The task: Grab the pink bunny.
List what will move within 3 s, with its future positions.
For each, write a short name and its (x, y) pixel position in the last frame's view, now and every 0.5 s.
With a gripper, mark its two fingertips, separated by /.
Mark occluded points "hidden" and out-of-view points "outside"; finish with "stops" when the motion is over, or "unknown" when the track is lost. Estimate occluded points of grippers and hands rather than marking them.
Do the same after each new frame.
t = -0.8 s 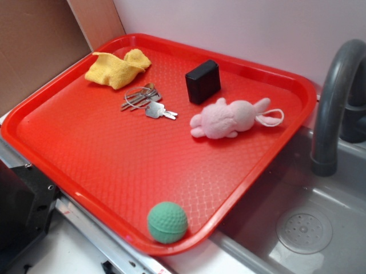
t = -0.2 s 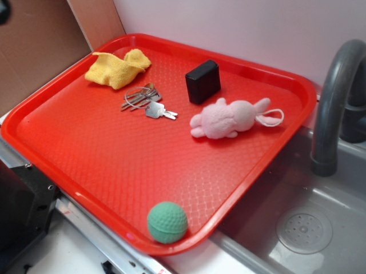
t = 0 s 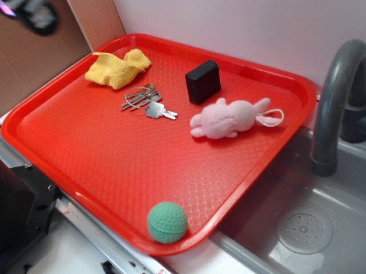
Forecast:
pink plush bunny: (230, 119) (230, 119) (230, 119) (231, 117) (230, 115) (201, 77) (124, 6)
robot's right gripper: (49, 27)/(75, 38) (170, 72)/(201, 93) (210, 95)/(244, 119) (216, 121)/(247, 149) (217, 127)/(240, 147) (196, 101)/(219, 113) (127, 24)/(149, 25)

